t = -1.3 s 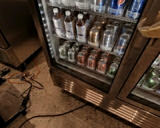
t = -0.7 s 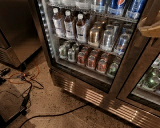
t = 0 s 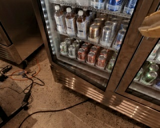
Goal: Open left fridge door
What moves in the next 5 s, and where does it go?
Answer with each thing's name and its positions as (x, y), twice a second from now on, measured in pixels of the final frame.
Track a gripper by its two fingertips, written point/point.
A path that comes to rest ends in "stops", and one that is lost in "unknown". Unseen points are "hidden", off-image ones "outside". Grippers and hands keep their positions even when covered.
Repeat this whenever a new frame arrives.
steel-framed glass fridge door: (94, 39) (93, 39) (93, 39) (92, 39) (90, 39) (89, 39) (89, 40) (89, 40) (88, 40) (84, 42) (77, 46)
robot gripper with yellow fingers: (140, 27)/(139, 30) (139, 28)/(139, 30) (137, 28)/(137, 31) (136, 28)/(136, 31) (135, 28)/(135, 31) (135, 28)/(135, 31) (134, 29)/(134, 32) (137, 24)/(136, 40) (142, 11)/(141, 52) (142, 17)/(140, 57) (140, 30)/(139, 70)

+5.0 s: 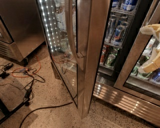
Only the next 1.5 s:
steel-framed glass fridge door: (77, 46) (75, 47) (72, 48) (69, 49)
robot gripper with yellow fingers: (140, 30)/(139, 70) (140, 29)/(138, 70) (131, 35)/(132, 75) (118, 43)/(121, 82)

